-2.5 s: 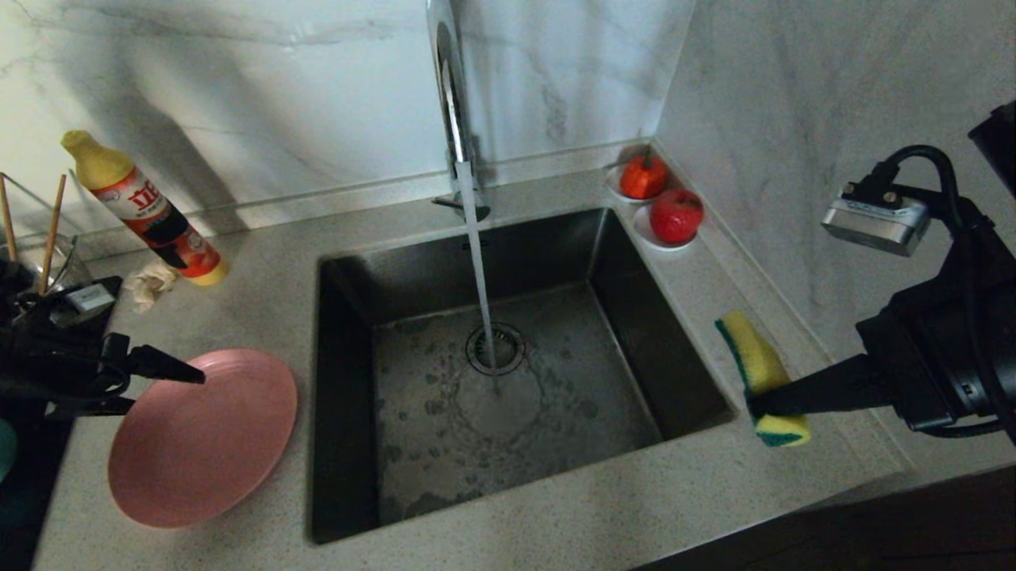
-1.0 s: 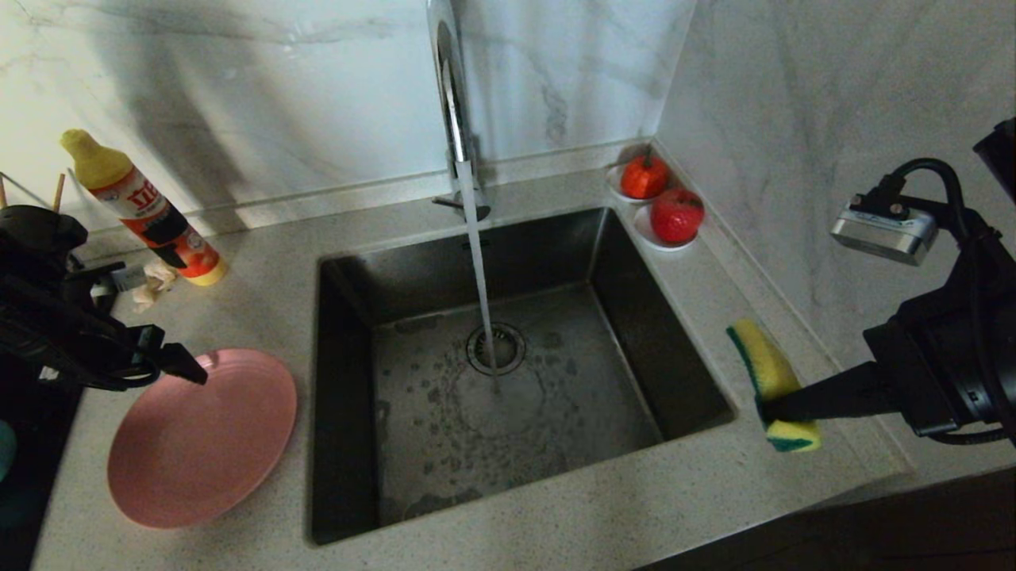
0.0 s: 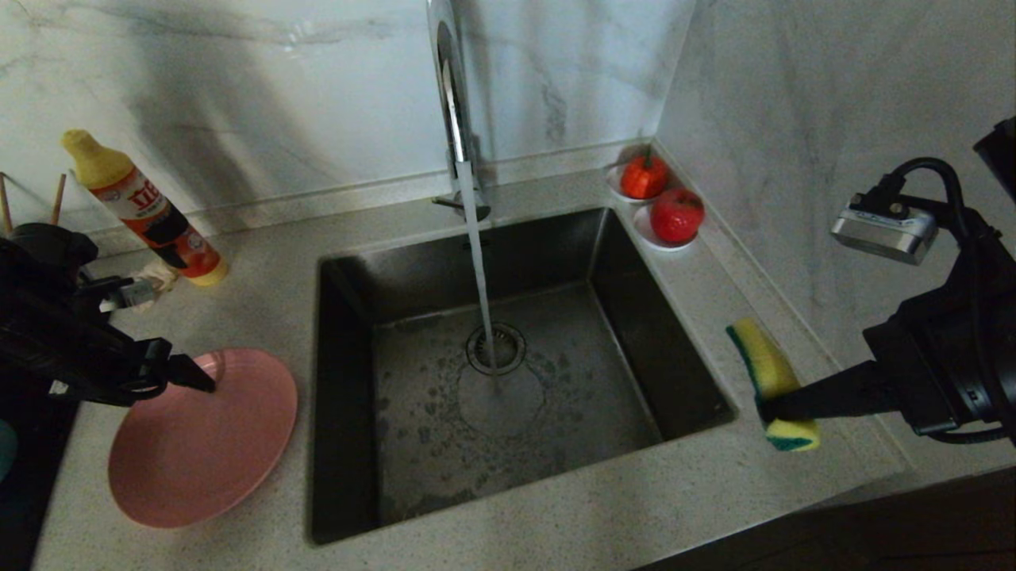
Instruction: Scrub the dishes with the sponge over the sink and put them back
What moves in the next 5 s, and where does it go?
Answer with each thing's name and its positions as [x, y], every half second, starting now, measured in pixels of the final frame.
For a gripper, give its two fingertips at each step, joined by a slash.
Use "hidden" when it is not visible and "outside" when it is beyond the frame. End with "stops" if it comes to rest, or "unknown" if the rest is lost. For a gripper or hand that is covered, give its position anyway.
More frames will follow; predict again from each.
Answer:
pink plate: [203, 438] [203, 438] [203, 438] [220, 408] [237, 379] [236, 361] [230, 330] [224, 299] [276, 289] [369, 286] [426, 282]
yellow and green sponge: [773, 385] [773, 385] [773, 385] [769, 384] [765, 382] [765, 382] [766, 383] [767, 384] [783, 370] [799, 364] [803, 362]
robot's left gripper: [132, 402]/[212, 390] [133, 403]/[213, 390] [142, 399]/[203, 389] [167, 391]/[175, 389] [167, 388]/[174, 387] [156, 361]/[157, 361] [142, 340]/[143, 340] [140, 310]/[141, 310] [195, 302]/[196, 301] [288, 296]/[289, 295] [350, 292]/[351, 291]
robot's right gripper: [768, 417]/[769, 417] [768, 418]/[769, 418] [767, 417]/[769, 417] [761, 412]/[762, 412] [760, 415]/[762, 415] [760, 414]/[761, 414] [760, 416]/[761, 416] [761, 416]/[762, 416] [775, 401]/[776, 401] [791, 393]/[792, 393] [796, 393]/[797, 393]

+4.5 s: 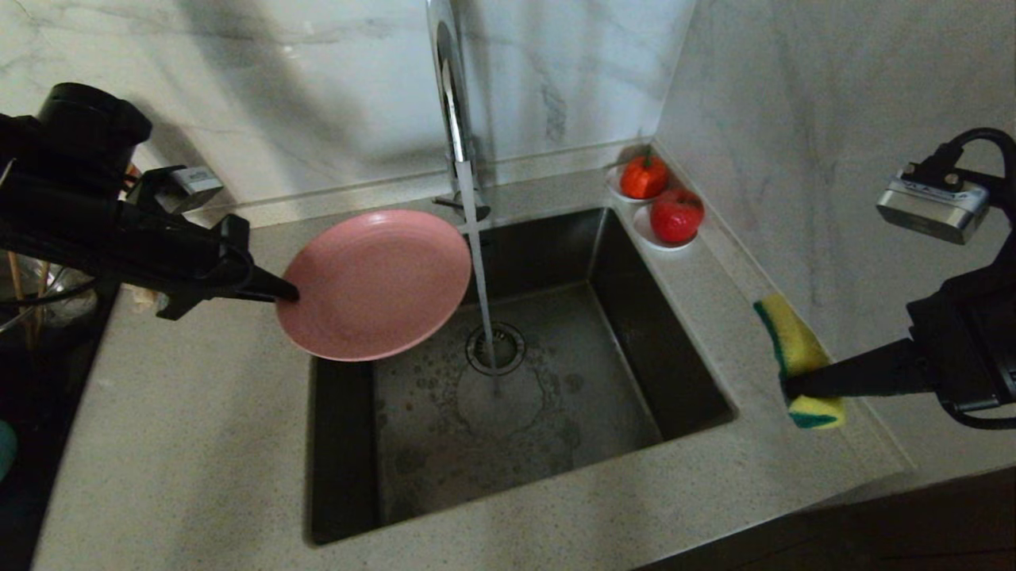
pink plate: [375, 285] [428, 283] [460, 294] [490, 329] [454, 319] [400, 287] [354, 230] [316, 162] [278, 95] [275, 121] [272, 147]
yellow and green sponge: [800, 363] [803, 362] [803, 366] [800, 378] [799, 381] [813, 400] [823, 414] [828, 423] [833, 433] [865, 459] [897, 485]
robot's left gripper: [293, 296]/[294, 296] [352, 291]/[353, 290] [389, 299]/[390, 299] [420, 332]/[421, 331] [389, 326]/[390, 326] [319, 282]/[320, 282] [268, 238]/[269, 239] [235, 182]/[236, 182] [167, 92]/[169, 93] [150, 102]/[152, 102] [145, 136]/[146, 136]
robot's right gripper: [792, 393]/[793, 393] [796, 393]/[797, 393] [795, 397]/[796, 397] [792, 406]/[793, 406] [789, 408]/[790, 408] [804, 434]/[805, 434] [826, 457]/[827, 457] [832, 470]/[833, 470] [827, 468]/[828, 468] [828, 476]/[829, 475] [889, 523]/[888, 522]

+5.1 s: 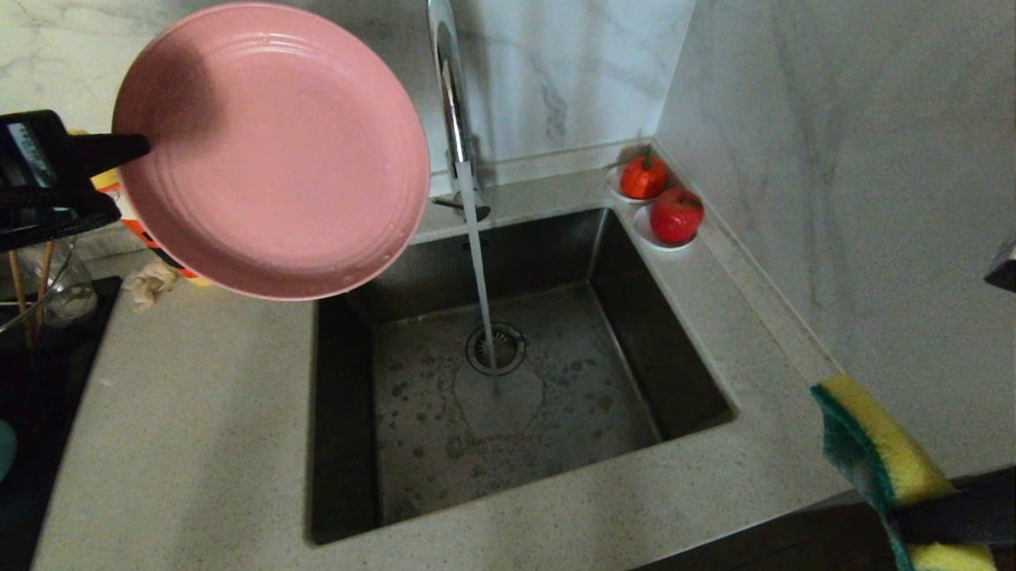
pink plate: [271, 151] [241, 120] [309, 143] [405, 179] [464, 223] [483, 232] [491, 227] [497, 226] [500, 232] [499, 240] [489, 249]
yellow and green sponge: [902, 489] [977, 449] [974, 389] [875, 369] [691, 439] [552, 426] [481, 415] [452, 408] [442, 405] [437, 399] [443, 385]
robot's left gripper: [141, 142]/[143, 142] [76, 114]/[77, 114] [158, 123]/[160, 123] [254, 137]/[256, 137] [327, 172]/[328, 172] [360, 185]/[361, 185] [369, 180]/[371, 180] [376, 186]/[377, 187] [384, 197]/[386, 197] [379, 209]/[380, 209] [368, 209]/[369, 210]
robot's right gripper: [907, 535]/[907, 534] outside outside outside outside [524, 493]/[526, 490] [458, 496]/[461, 493] [419, 467]/[422, 465] [409, 462]/[413, 461] [402, 461]/[405, 460] [412, 440]/[415, 439]

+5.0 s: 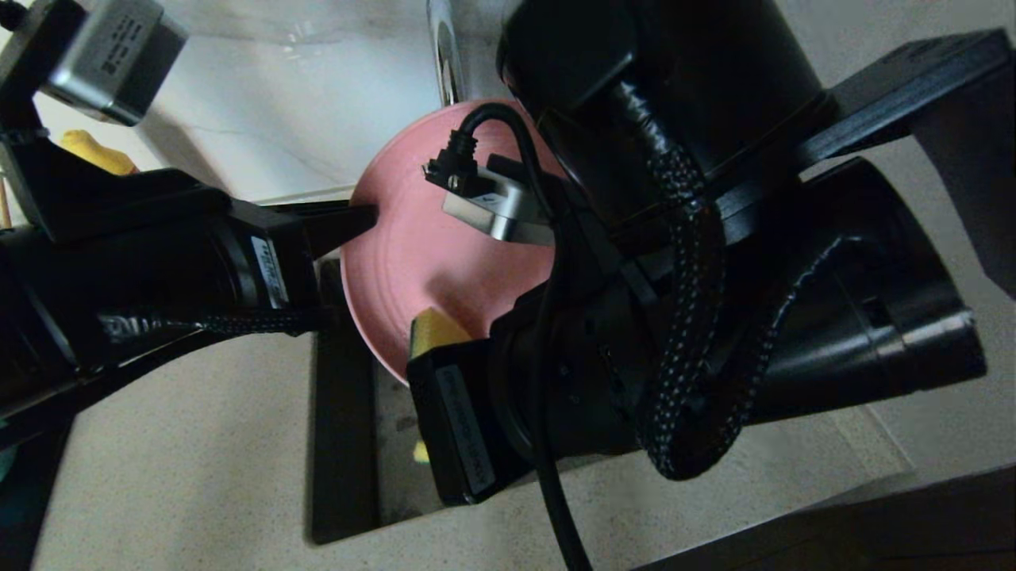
pink plate: [489, 249] [483, 264] [478, 272] [481, 291] [486, 309] [489, 308] [492, 307] [494, 309] [494, 325] [492, 296] [496, 288]
yellow and green sponge: [443, 385] [456, 366] [469, 346] [484, 319] [505, 294] [492, 308] [480, 322] [477, 325] [511, 283] [555, 303] [510, 343]
robot's left gripper: [368, 209]/[369, 210] [359, 223]/[360, 223] [351, 230]/[353, 230] [354, 244]/[355, 245] [361, 260]/[362, 261] [355, 238]/[356, 239] [358, 213]/[359, 214] [374, 263]/[375, 264] [377, 277]/[378, 278] [364, 236]/[365, 236] [367, 238]/[369, 239]
robot's right gripper: [412, 440]/[415, 439] [431, 411]/[434, 410] [460, 376]/[463, 375] [483, 335]/[486, 334] [514, 297]/[516, 297] [561, 302]/[564, 302] [532, 349]/[534, 349] [476, 341]/[478, 341] [514, 293]/[517, 293] [573, 315]/[575, 314] [511, 374]/[513, 374]

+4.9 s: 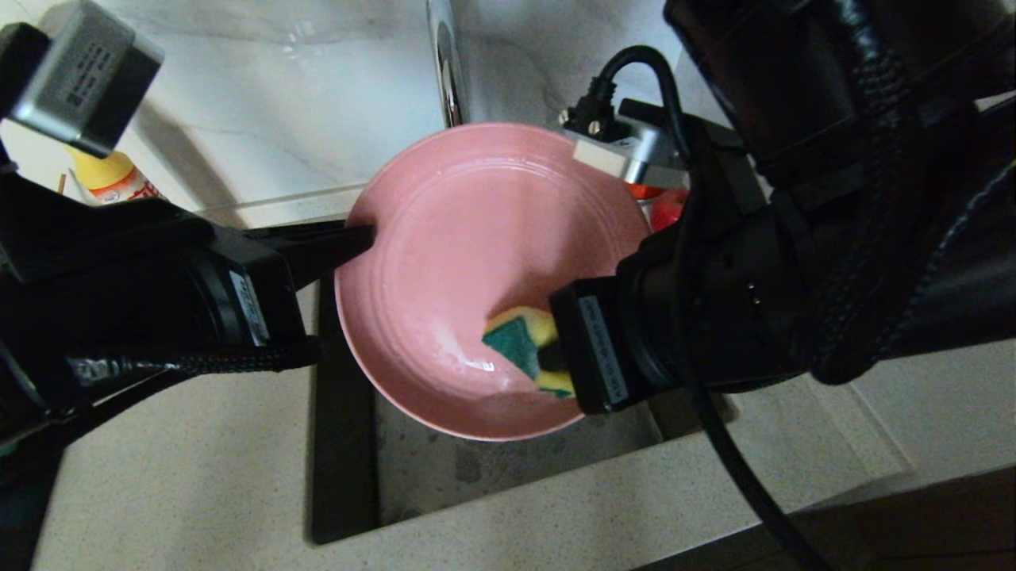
pink plate: [495, 281] [497, 309] [495, 303] [493, 295] [492, 309] [490, 383] [472, 449] [491, 393] [502, 325] [500, 317] [502, 343]
yellow and green sponge: [533, 349] [447, 325] [486, 324] [533, 324] [618, 291] [804, 168] [841, 151] [792, 227] [772, 254] [771, 269] [782, 274]
robot's left gripper: [365, 229]/[366, 230] [372, 253]/[374, 254] [370, 268]/[371, 269] [359, 235]/[361, 235] [367, 248]/[368, 248] [381, 320]/[383, 320] [374, 398]/[376, 399] [403, 371]/[404, 371] [422, 325]/[423, 325] [431, 315]/[432, 315] [432, 345]/[433, 345]
robot's right gripper: [539, 366]/[541, 365] [442, 345]/[445, 345] [513, 277]/[515, 277] [570, 336]/[573, 336] [583, 335]/[586, 335] [805, 202]/[805, 203] [843, 191]/[844, 192] [790, 268]/[791, 268] [769, 293]/[771, 293] [767, 314]/[768, 314] [780, 315]/[782, 315]

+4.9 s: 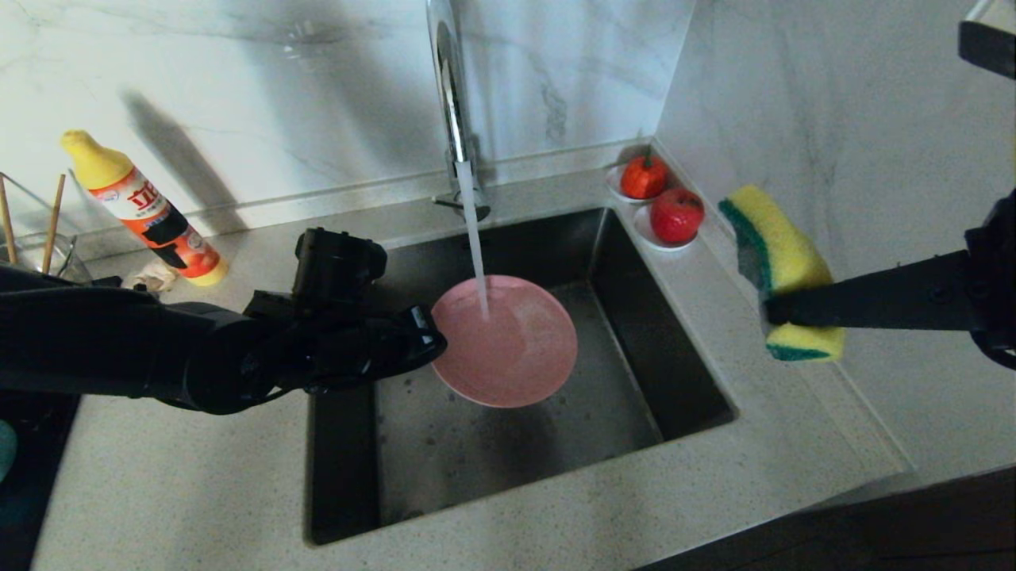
pink plate: [503, 341] [491, 357] [451, 352] [419, 326] [372, 293] [331, 237] [324, 226] [310, 259] [263, 329] [191, 366] [165, 381]
yellow and green sponge: [781, 274] [790, 275] [784, 288] [793, 309] [796, 326] [790, 345] [788, 336] [791, 332] [796, 340] [795, 350] [791, 349]
robot's left gripper: [432, 341]/[432, 340] [420, 355]/[421, 355] [378, 349]/[379, 348] [339, 315]/[340, 315] [294, 274]/[295, 274] [234, 212]/[236, 212] [216, 191]/[218, 192] [224, 239]/[225, 239] [159, 299]/[161, 299] [61, 372]/[63, 371] [64, 408]/[66, 407]
robot's right gripper: [778, 316]/[780, 315] [785, 317]/[787, 317] [780, 326]/[781, 325] [789, 349]/[790, 349] [791, 372]/[792, 372] [786, 383]/[788, 383] [783, 375]/[784, 374] [789, 363]/[790, 363] [790, 373]/[792, 373] stops

